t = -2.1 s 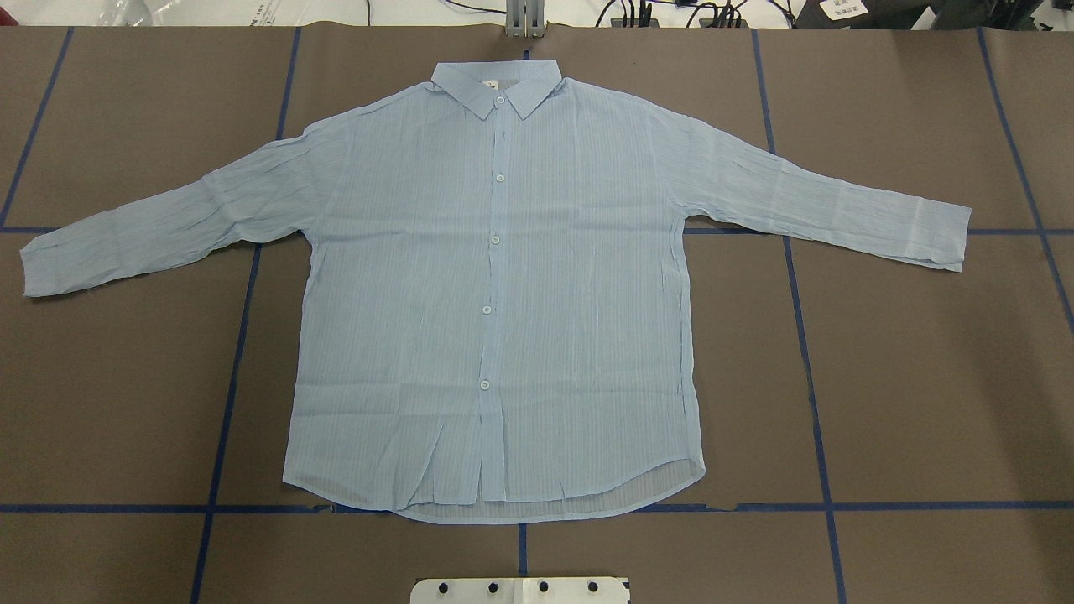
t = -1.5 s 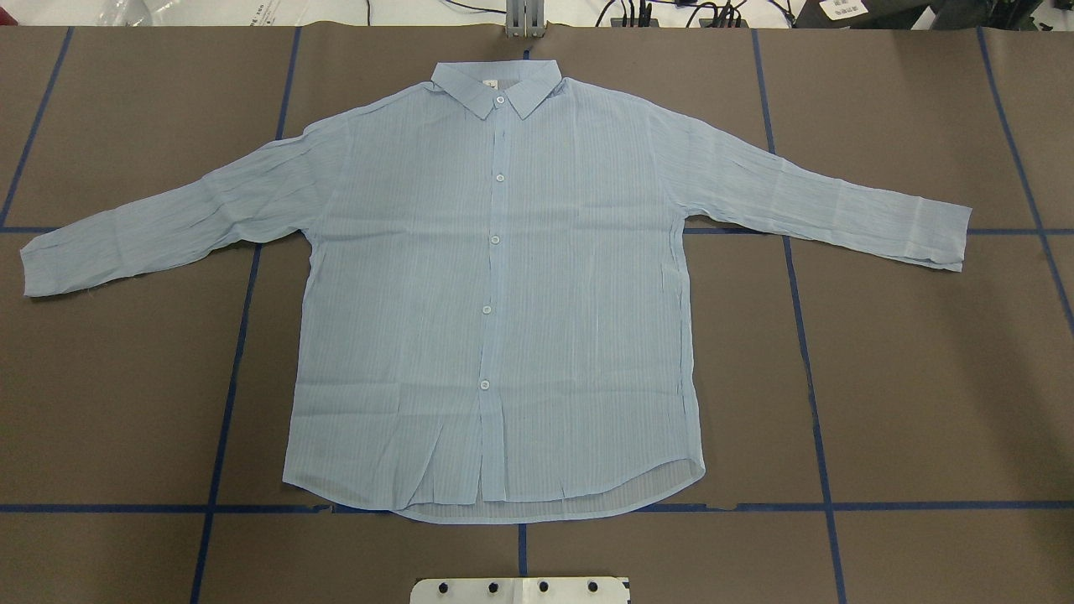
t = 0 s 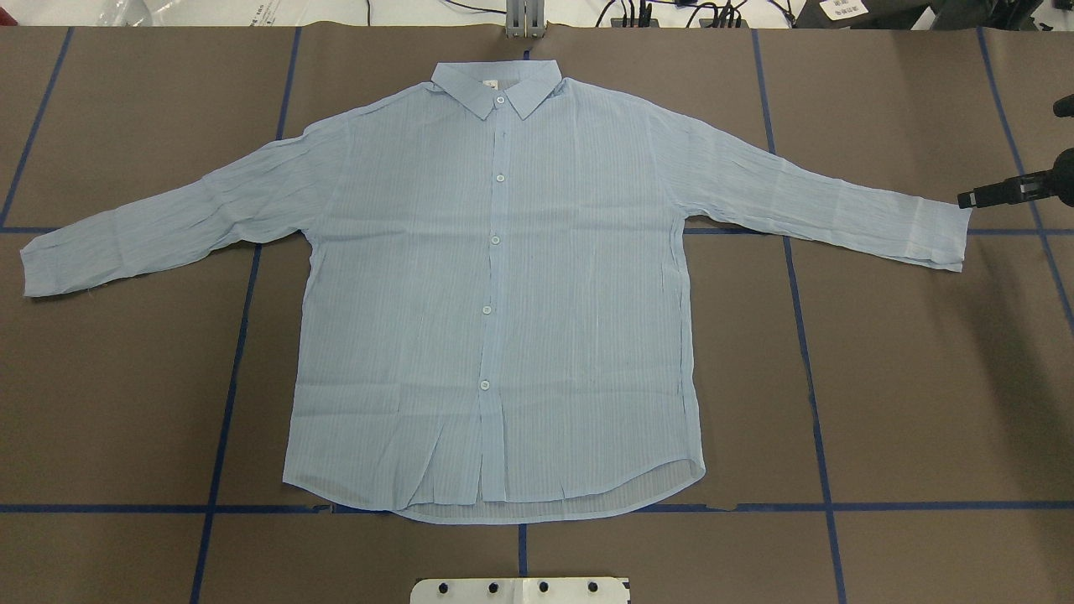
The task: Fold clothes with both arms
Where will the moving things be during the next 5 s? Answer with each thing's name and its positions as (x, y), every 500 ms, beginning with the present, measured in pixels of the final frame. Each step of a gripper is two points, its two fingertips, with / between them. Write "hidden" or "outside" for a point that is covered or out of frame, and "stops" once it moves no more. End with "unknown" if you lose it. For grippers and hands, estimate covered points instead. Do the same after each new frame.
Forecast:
light blue button-up shirt: (495, 282) (495, 282) (495, 282) (495, 282) (495, 282) (493, 280) (486, 280) (476, 282) (467, 284) (460, 285) (457, 286)
robot's right gripper: (960, 201)/(1004, 192) (948, 216)/(988, 208) (947, 222)/(982, 215) (950, 224)/(976, 218) (955, 210)/(955, 210) (930, 167)/(930, 167) (825, 133)/(825, 133) (658, 120)/(658, 120) (535, 114)/(535, 114) (461, 146)/(461, 146) (405, 154)/(405, 154)

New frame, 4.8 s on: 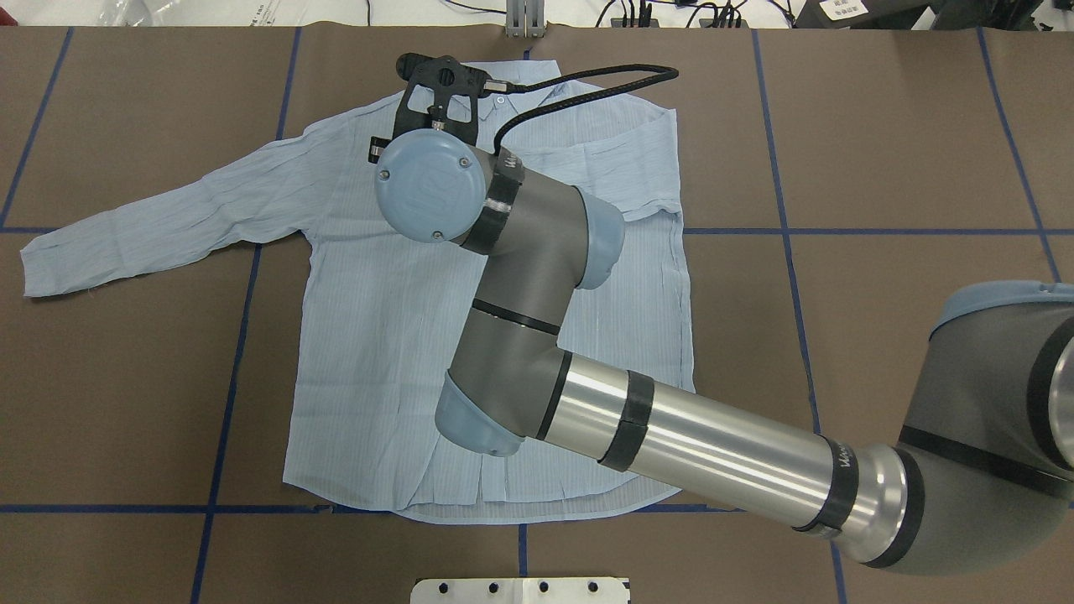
robot's left gripper: outside outside outside outside outside outside/(29, 246) (7, 253)/(58, 277) (18, 265)/(66, 289) (17, 282)/(52, 301) stops
robot's right gripper: (430, 155)/(430, 155) (379, 147)/(383, 148) (351, 135)/(402, 152) (479, 129)/(548, 144) (697, 140)/(768, 138) (881, 163)/(946, 152) (932, 182)/(993, 170) stops

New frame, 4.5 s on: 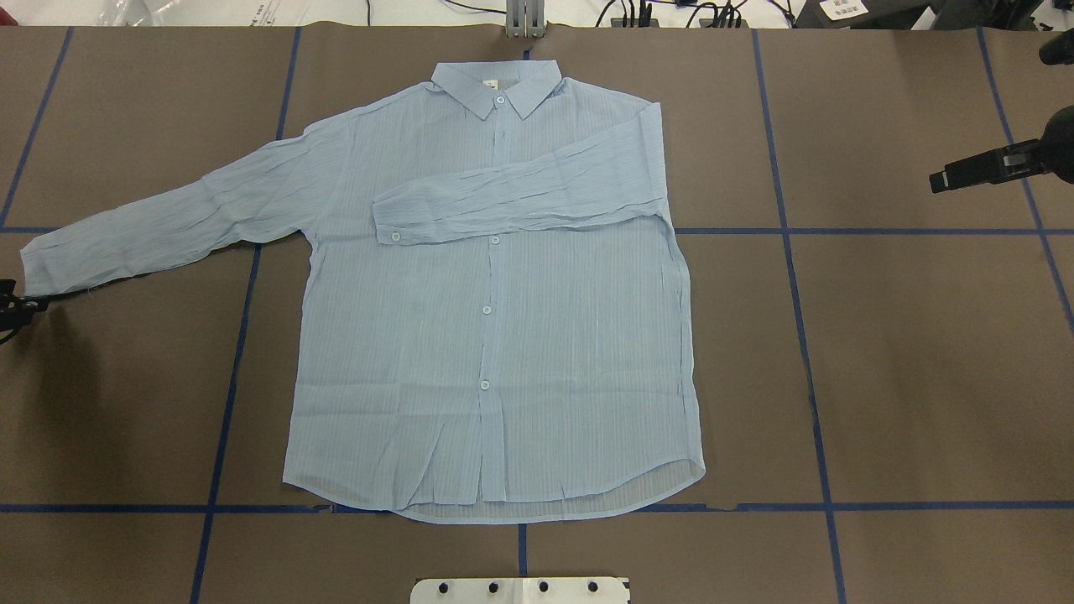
light blue button-up shirt: (456, 287) (456, 287) (456, 287) (456, 287) (458, 287) (468, 287) (478, 288) (489, 294) stops
robot's left gripper: (17, 286)/(48, 303) (19, 286)/(51, 303) (25, 286)/(51, 300) (39, 291)/(44, 294) (57, 279)/(57, 279) (107, 221)/(107, 221) (246, 132)/(247, 133) (429, 131)/(429, 131) (529, 177)/(529, 177) (559, 198)/(592, 197) (513, 205)/(576, 212)
robot's right gripper: (934, 184)/(995, 172) (933, 184)/(995, 171) (933, 184)/(995, 171) (933, 183)/(994, 170) (932, 182)/(994, 169) (932, 182)/(994, 169) (932, 182)/(994, 170) (932, 181)/(994, 170) (932, 180)/(994, 170) (931, 181)/(993, 171) (888, 178)/(949, 177)

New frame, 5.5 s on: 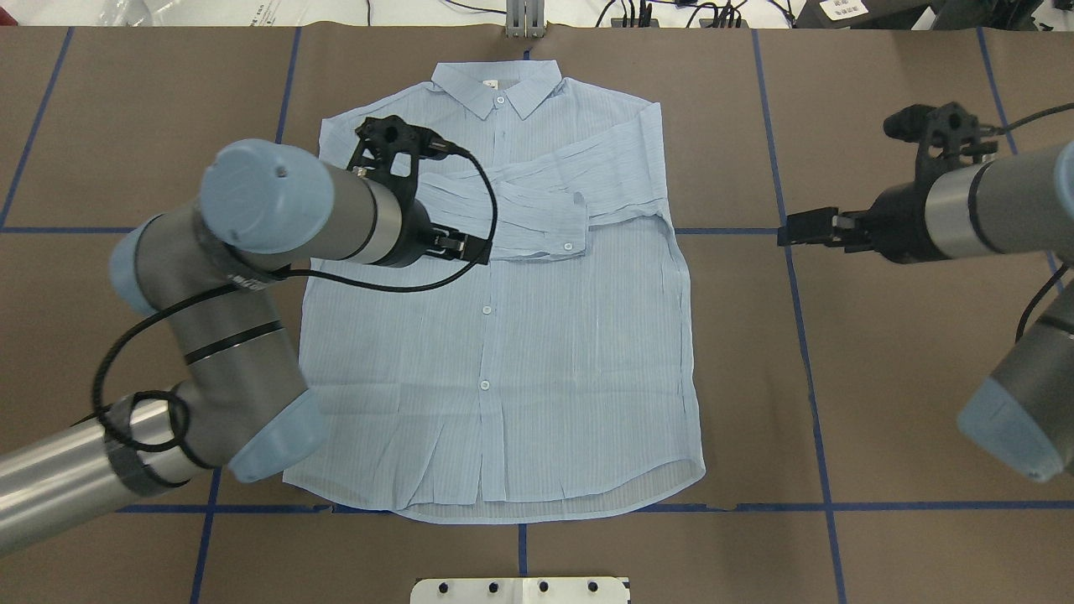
robot's left gripper: (418, 237)/(480, 253) (311, 315)/(374, 327) (300, 422)/(362, 422) (293, 454)/(338, 452) (282, 458)/(326, 456) (284, 467)/(322, 466) (293, 475)/(311, 475) (306, 475)/(307, 475) stops
robot's right gripper: (780, 239)/(842, 246) (723, 365)/(787, 371) (722, 406)/(789, 412) (721, 408)/(788, 415) (718, 414)/(786, 419) (718, 415)/(785, 420) (716, 417)/(784, 423) (709, 432)/(775, 439) (696, 455)/(744, 461) (690, 467)/(721, 470) (688, 471)/(711, 473)

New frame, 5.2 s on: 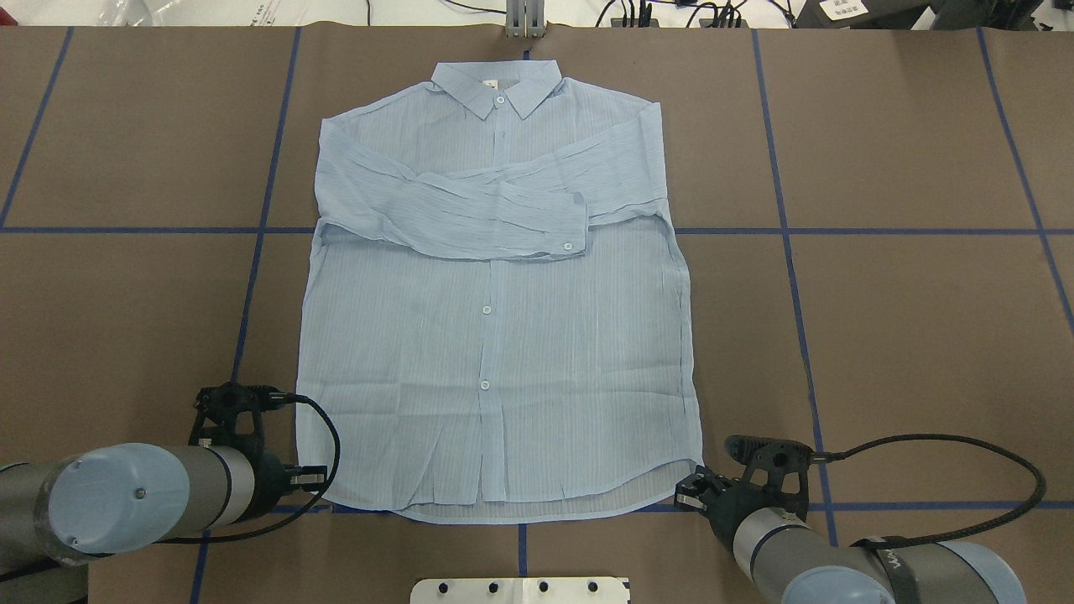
light blue button-up shirt: (493, 299) (499, 304) (504, 348) (496, 409) (484, 357) (478, 320) (478, 313) (477, 307) stops
robot's left gripper: (309, 474)/(310, 474) (316, 473)/(316, 473) (314, 522)/(314, 522) (259, 567)/(260, 567) (280, 428)/(281, 428) (274, 296)/(274, 296) (281, 252)/(281, 252) (288, 236)/(289, 236) (278, 221)/(279, 222) (268, 227)/(298, 233) (232, 253)/(294, 265)
robot's right gripper: (696, 471)/(703, 472) (701, 466)/(701, 466) (751, 486)/(752, 486) (786, 512)/(787, 512) (679, 398)/(680, 398) (636, 261)/(637, 261) (631, 195)/(631, 195) (635, 196)/(635, 196) (631, 188)/(632, 188) (616, 180)/(645, 185) (605, 190)/(664, 199)

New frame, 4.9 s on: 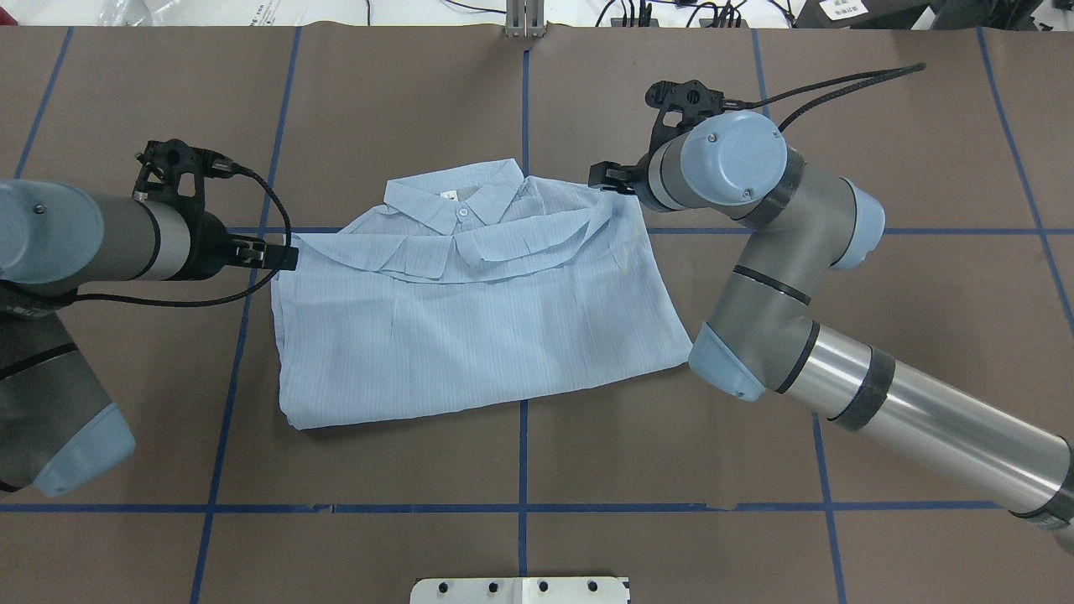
light blue button-up shirt: (477, 304) (477, 304) (477, 304) (477, 304) (468, 301) (444, 291) (425, 260) (412, 235) (401, 217) stops
robot's left gripper: (236, 244)/(296, 256) (252, 311)/(312, 320) (277, 377)/(335, 382) (293, 404)/(329, 407) (298, 406)/(298, 406) (242, 319)/(243, 319) (259, 163)/(260, 163) (285, 72)/(287, 72) (222, 61)/(259, 70) (174, 72)/(232, 86) (176, 74)/(234, 87)
robot's right gripper: (606, 185)/(663, 194) (605, 198)/(665, 207) (605, 199)/(665, 207) (605, 200)/(664, 208) (602, 204)/(661, 212) (599, 208)/(659, 216) (592, 210)/(652, 218) (588, 217)/(649, 226) (555, 222)/(616, 236) (502, 208)/(557, 229) (495, 195)/(538, 213)

